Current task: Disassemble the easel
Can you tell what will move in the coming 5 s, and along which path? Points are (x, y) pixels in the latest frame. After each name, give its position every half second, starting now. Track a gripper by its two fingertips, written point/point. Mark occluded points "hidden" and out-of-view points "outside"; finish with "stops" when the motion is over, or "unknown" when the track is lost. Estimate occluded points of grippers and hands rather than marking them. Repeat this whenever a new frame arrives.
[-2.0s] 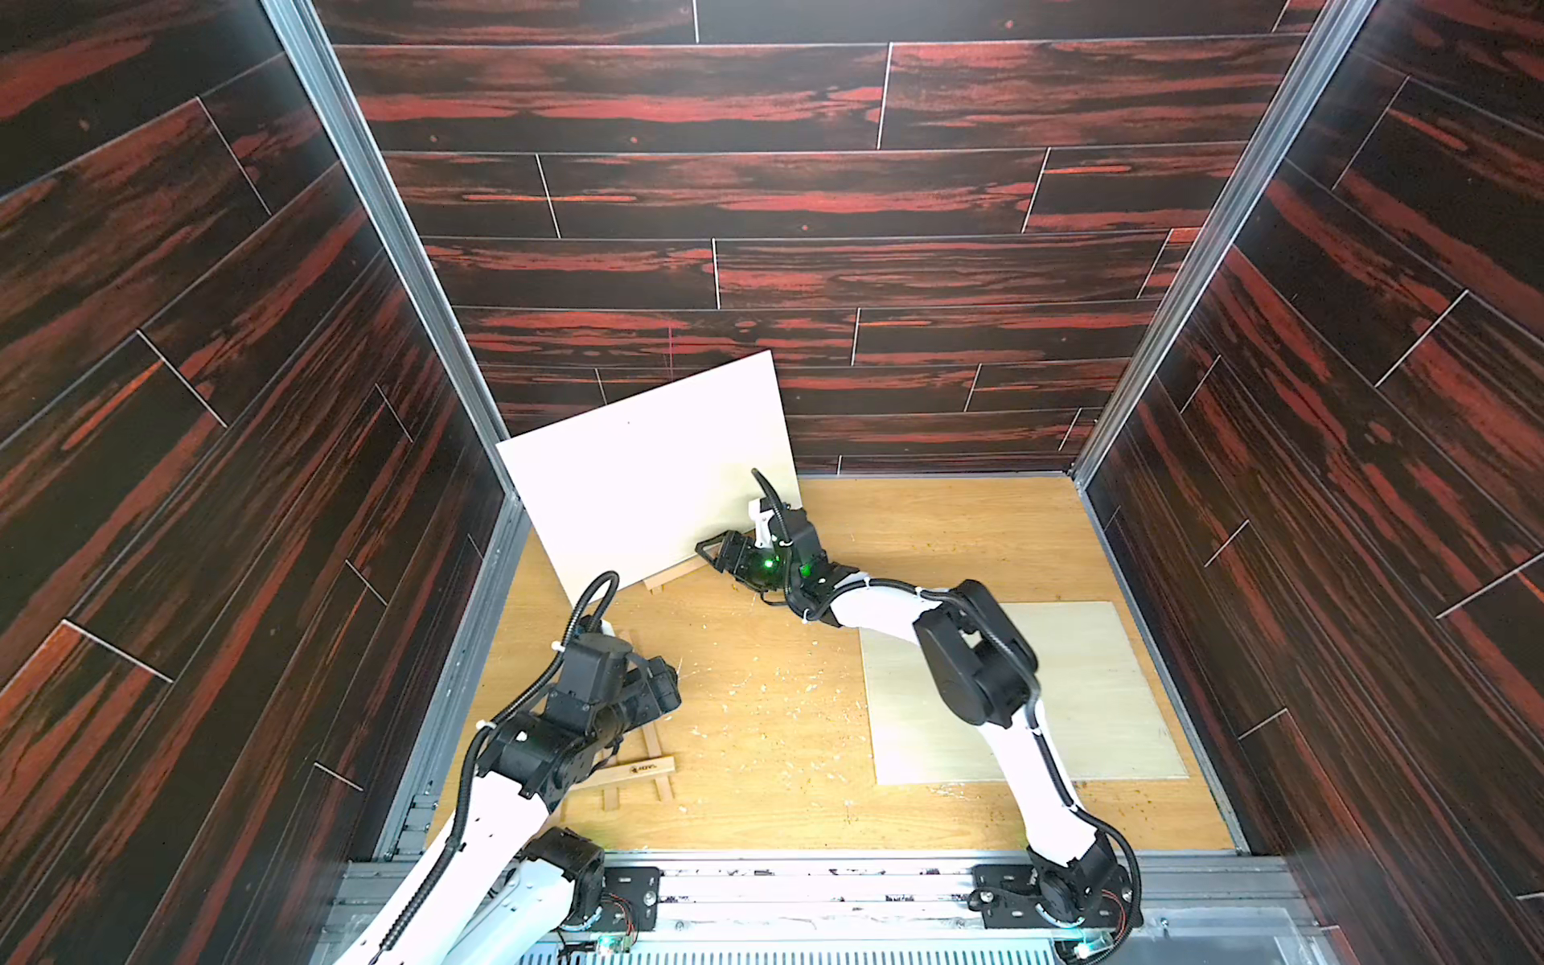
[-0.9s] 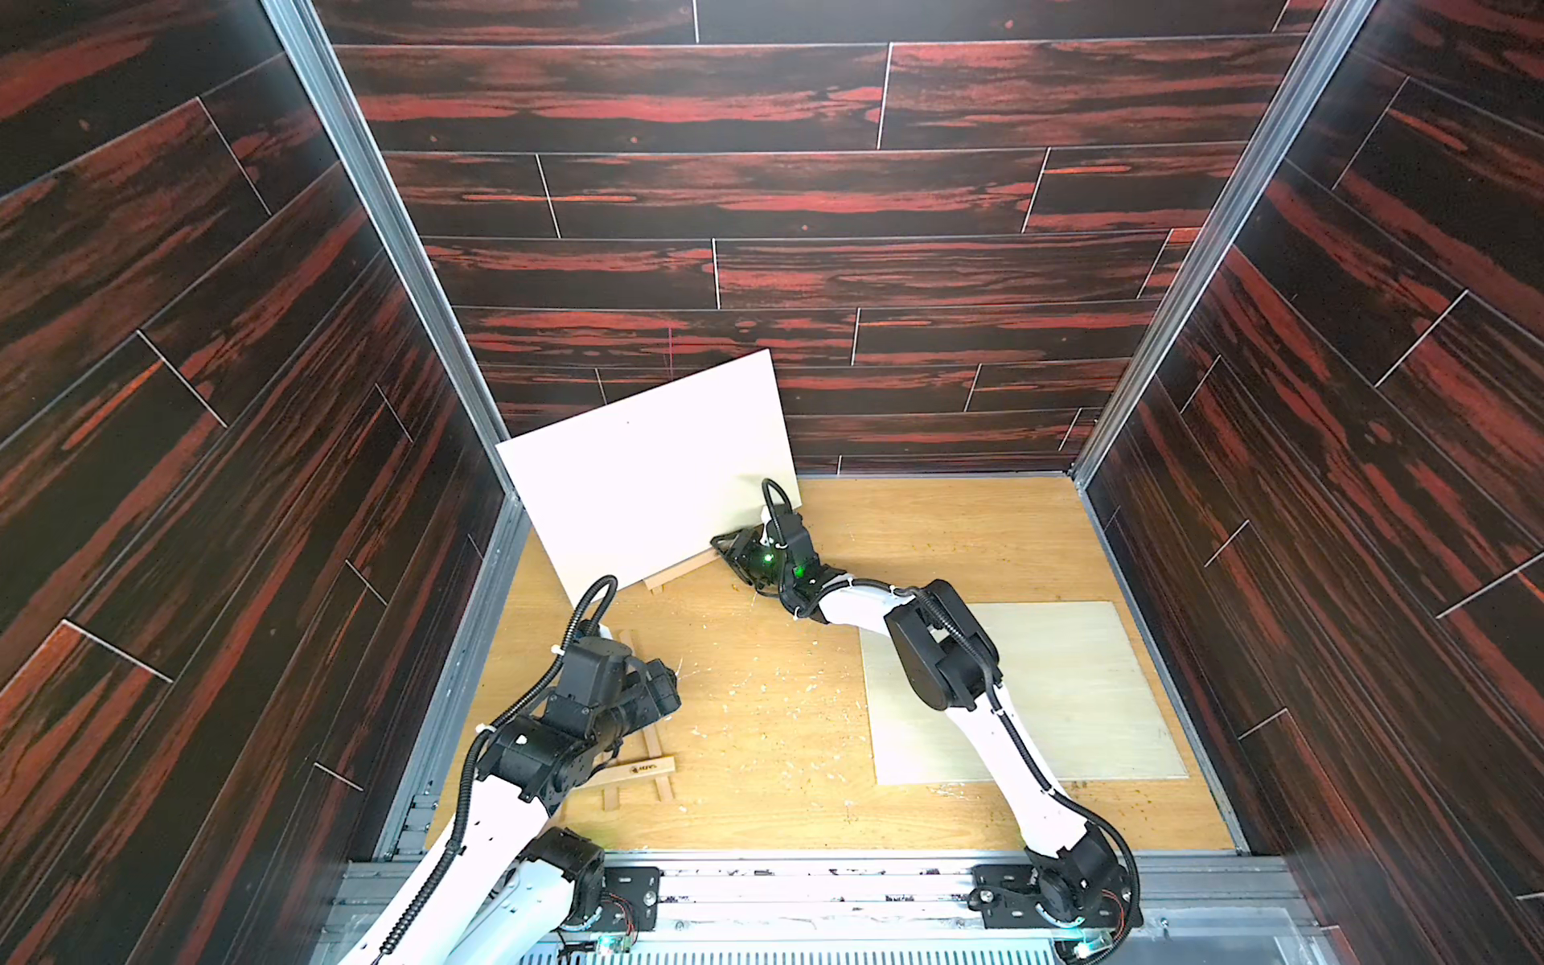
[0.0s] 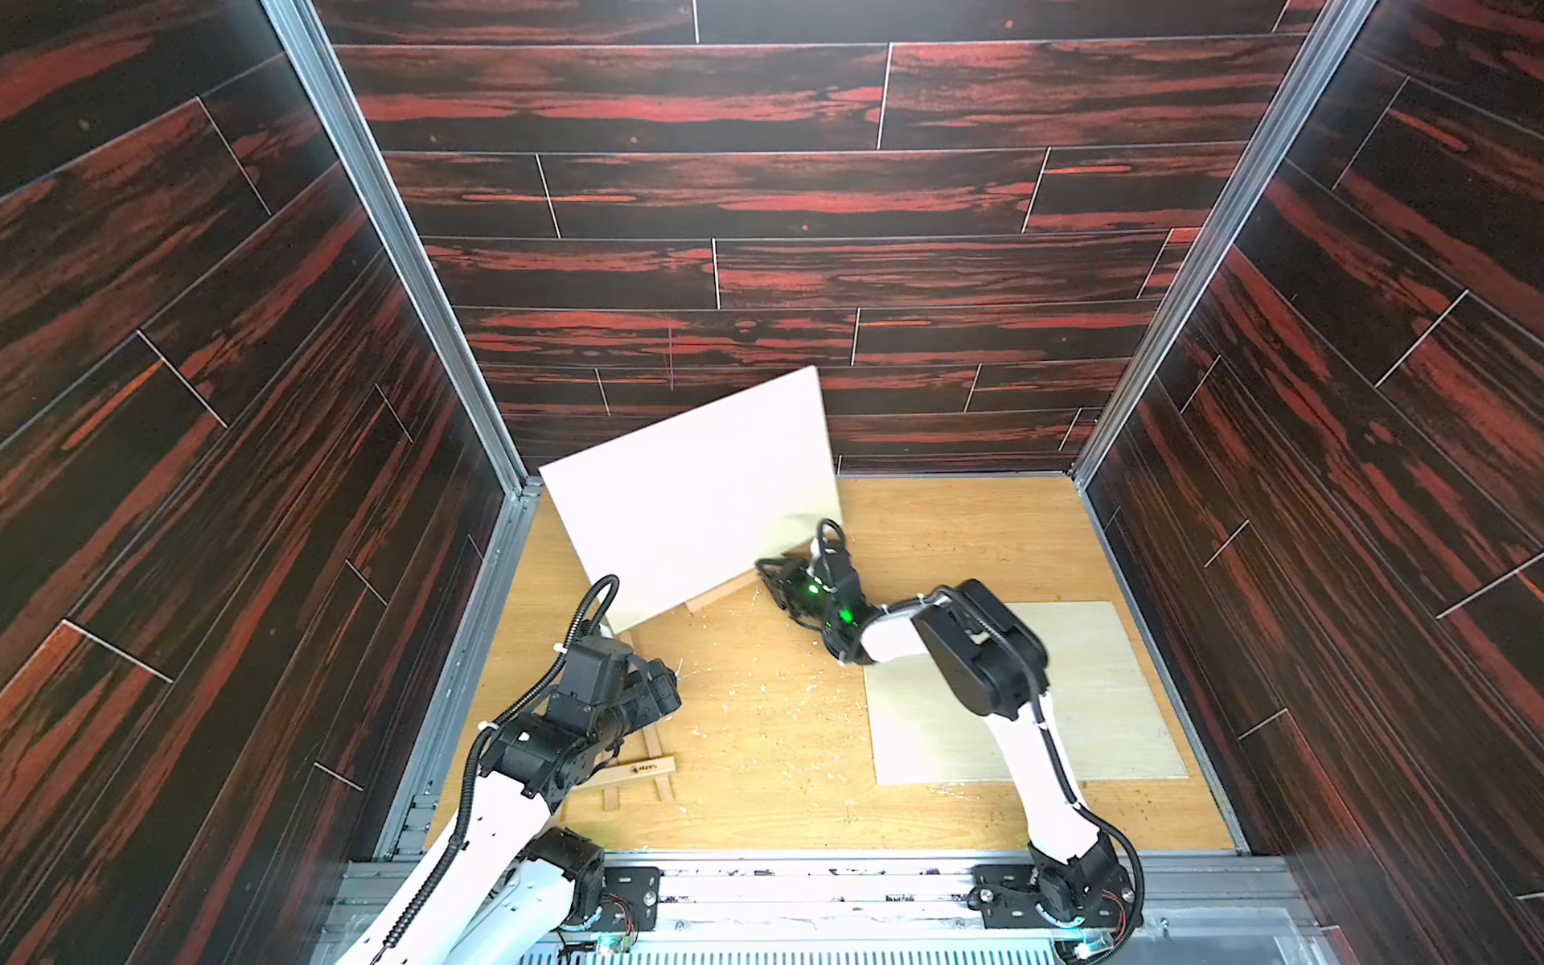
pale plywood board: (702, 502) (748, 536) (755, 543) (755, 543) (755, 543) (755, 543) (748, 528) (745, 519) stops
small wooden easel: (719, 538) (758, 572) (765, 581) (765, 581) (765, 581) (765, 581) (757, 570) stops
robot's left gripper: (619, 704)/(672, 677) (600, 697)/(660, 672) (564, 674)/(627, 649) (581, 638)/(635, 620) (626, 611)/(662, 608) (639, 592)/(664, 595) (662, 594)/(666, 595) (662, 586)/(666, 587) stops
robot's right gripper: (761, 563)/(764, 571) (803, 605)/(806, 614) (811, 618)/(819, 636) (822, 623)/(838, 641) (836, 637)/(855, 650) (850, 605)/(863, 616) (852, 587)/(862, 599) (857, 564)/(868, 580) (849, 538)/(858, 557) (833, 530)/(841, 550) (837, 518)/(840, 536)

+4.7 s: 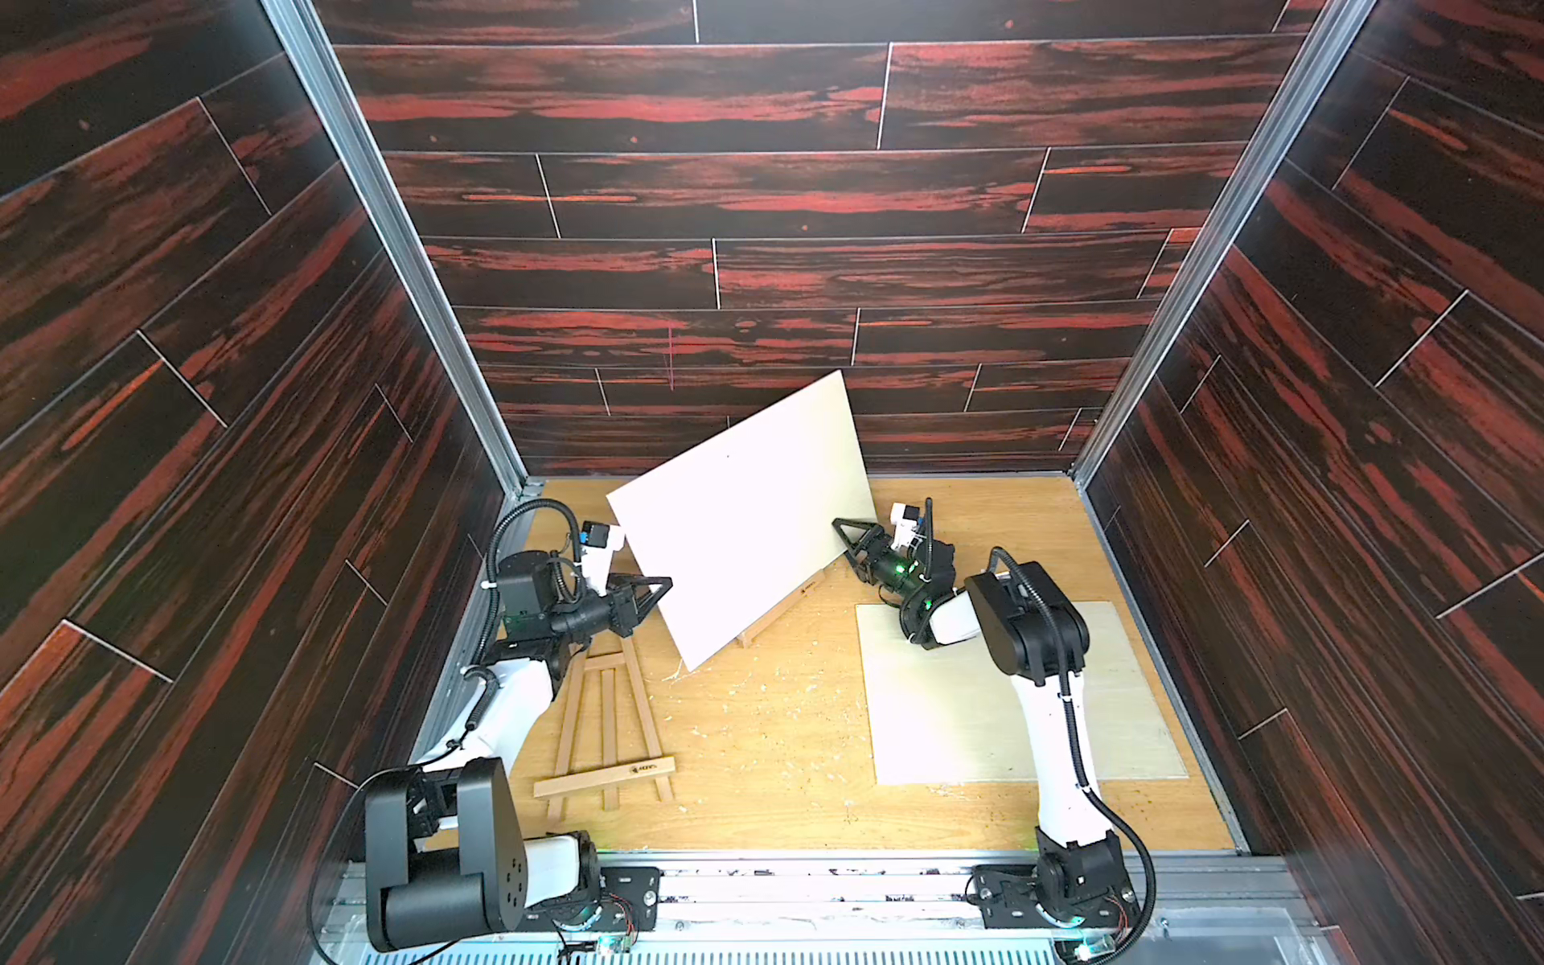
pale plywood board: (748, 516) (748, 512) (749, 510) (756, 512) (774, 524) (809, 568) (831, 611) (837, 622) (837, 622) (837, 622) (848, 633)
robot's left gripper: (667, 580)/(670, 582) (667, 578)/(670, 579) (670, 572)/(674, 573) (675, 575)/(679, 576) (684, 592)/(688, 593) (710, 631)/(713, 633) (737, 659)/(740, 660) stops
robot's right gripper: (836, 521)/(841, 540) (838, 516)/(841, 533) (840, 514)/(841, 532) (841, 518)/(843, 536) (868, 527)/(872, 545) (898, 581)/(904, 600) (909, 637)/(917, 660) (902, 663)/(908, 687) (887, 670)/(899, 697) (886, 643)/(906, 667) (955, 588)/(990, 613)

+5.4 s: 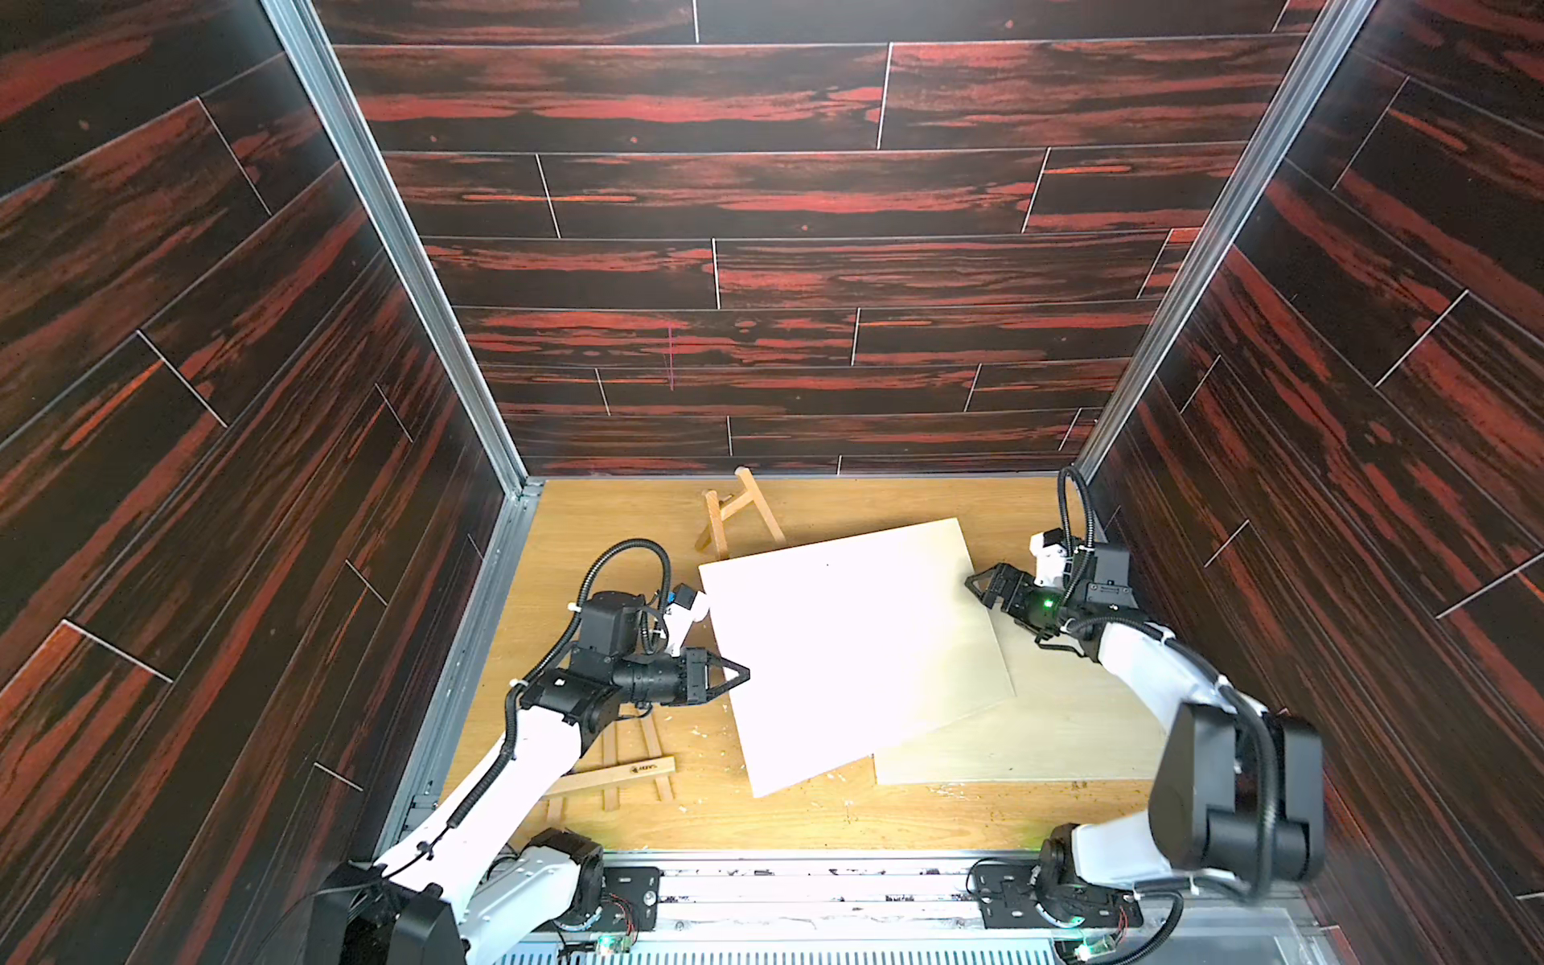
pale plywood board: (856, 642) (863, 651) (874, 667) (901, 678) (940, 681) (986, 682) (1004, 681) stops
robot's left gripper: (745, 677)/(748, 677) (749, 677)/(753, 676) (754, 683)/(758, 680) (780, 683)/(785, 680) (816, 686)/(822, 682) (859, 683)/(865, 680) (877, 682)/(883, 679) (880, 677)/(888, 673) (853, 681)/(874, 674) (854, 663)/(879, 657) (858, 649)/(884, 643)
robot's right gripper: (968, 581)/(1005, 603) (959, 596)/(989, 616) (967, 624)/(1002, 645) (991, 623)/(1036, 649) (983, 615)/(1023, 642) (972, 630)/(1006, 656) stops

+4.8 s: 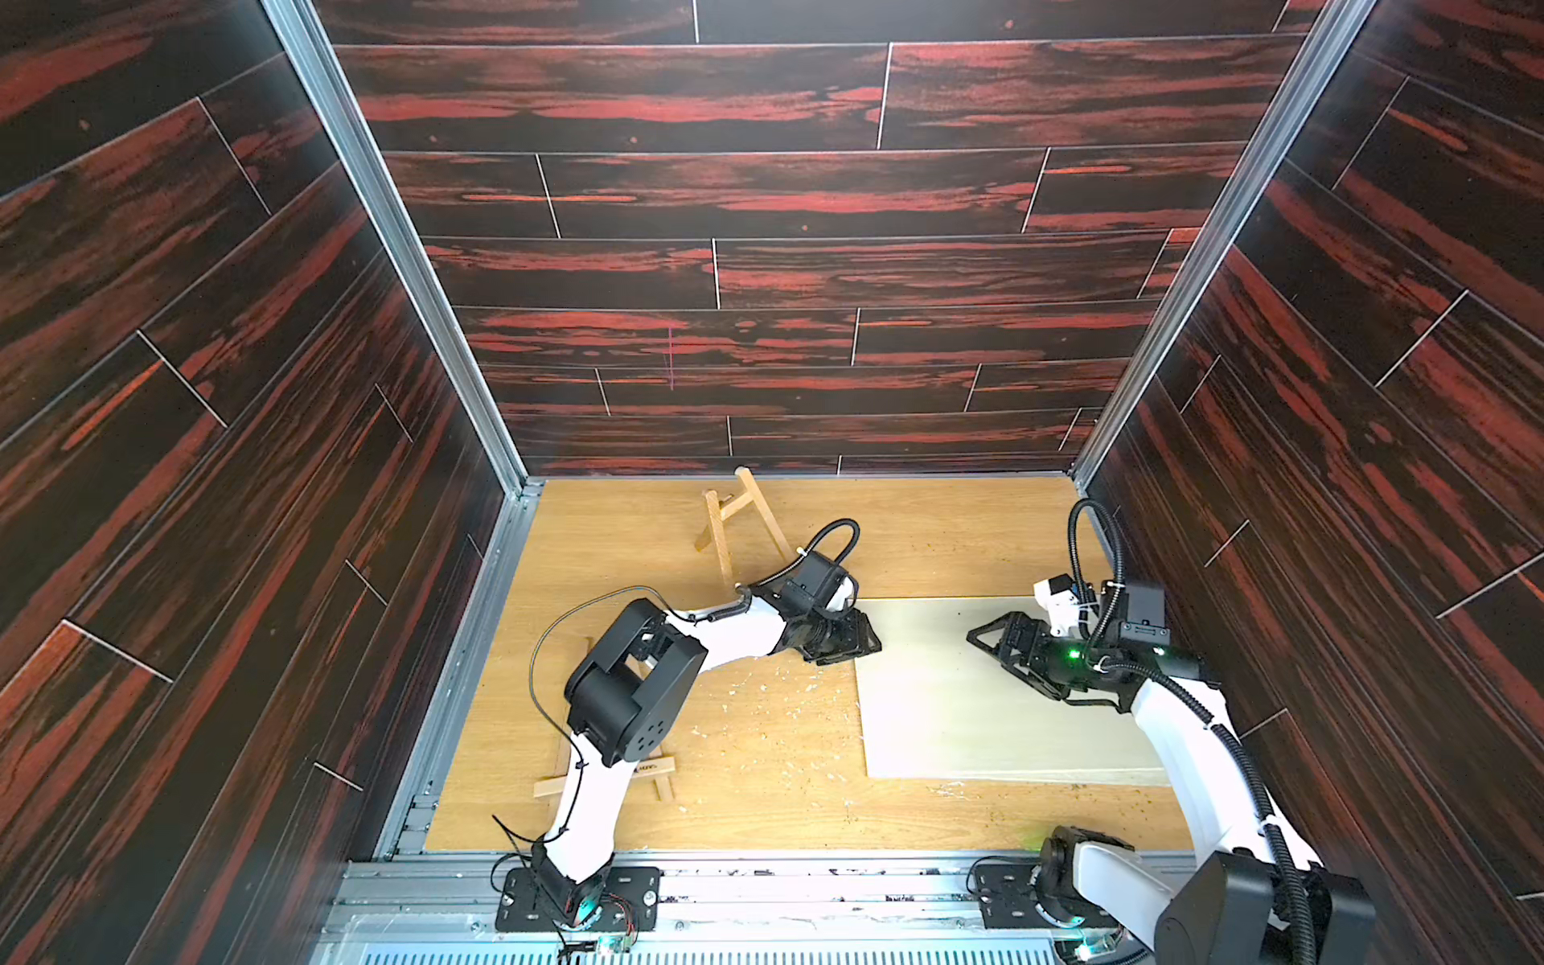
small wooden easel: (750, 555) (750, 555) (750, 555) (750, 555) (750, 555) (750, 555) (749, 553) (746, 552) (747, 568) (756, 581) (769, 603)
robot's left gripper: (857, 654)/(882, 648) (857, 650)/(883, 644) (821, 643)/(858, 639) (705, 658)/(753, 650) (636, 688)/(691, 673) (625, 691)/(680, 675) (623, 691)/(679, 675) (623, 691)/(678, 674) (625, 682)/(679, 663) (624, 658)/(675, 636) (650, 621)/(692, 598)
robot's right gripper: (968, 637)/(1001, 663) (968, 636)/(1001, 662) (924, 635)/(959, 651) (840, 596)/(880, 590) (787, 555)/(823, 541) (770, 557)/(798, 540) (766, 549)/(780, 538) (767, 548)/(775, 540) (771, 561)/(779, 554) (784, 572)/(791, 563) (794, 592)/(803, 583)

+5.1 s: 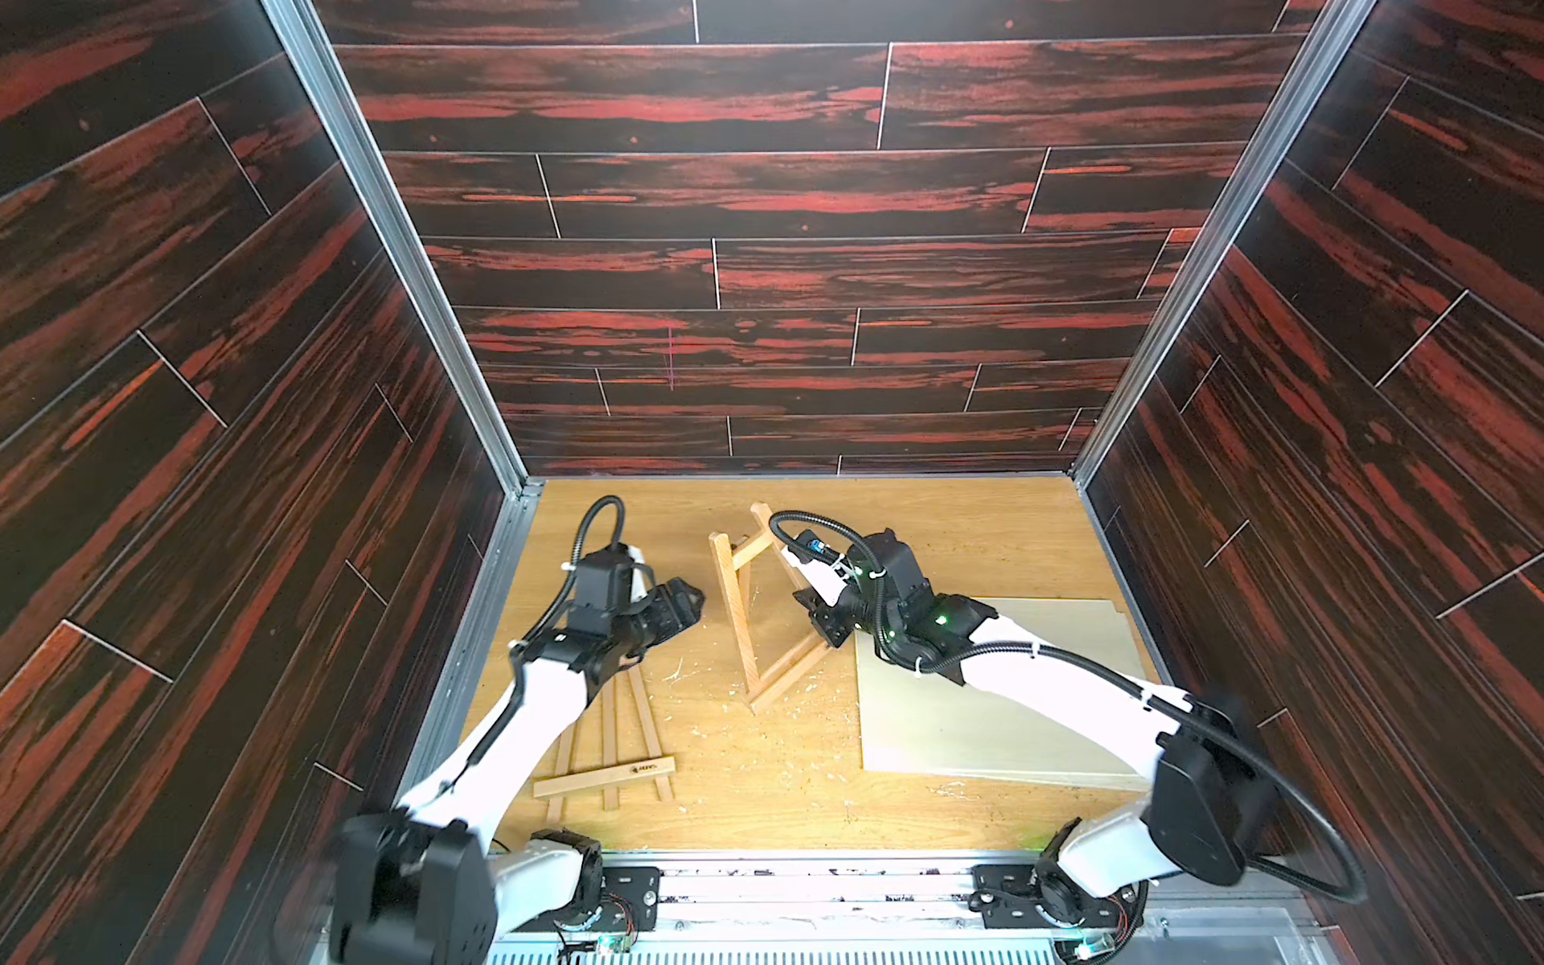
small wooden easel: (772, 608) (772, 615) (772, 627) (780, 661) (774, 668) (762, 678) (760, 704) stops
robot's left gripper: (665, 618)/(702, 596) (722, 600)/(737, 588) (749, 642)/(764, 630) (745, 684)/(762, 672) (699, 687)/(727, 670) (648, 678)/(687, 657) (644, 676)/(685, 655) (636, 680)/(680, 660) (592, 670)/(654, 652) (564, 647)/(628, 633) (551, 631)/(610, 616)
robot's right gripper: (795, 595)/(804, 586) (792, 603)/(801, 593) (794, 620)/(804, 612) (803, 669)/(813, 663) (799, 668)/(809, 664) (788, 679)/(799, 675) (785, 707)/(798, 702) (779, 705)/(805, 695) (803, 660)/(850, 645) (916, 615)/(967, 613) (981, 620)/(1039, 625)

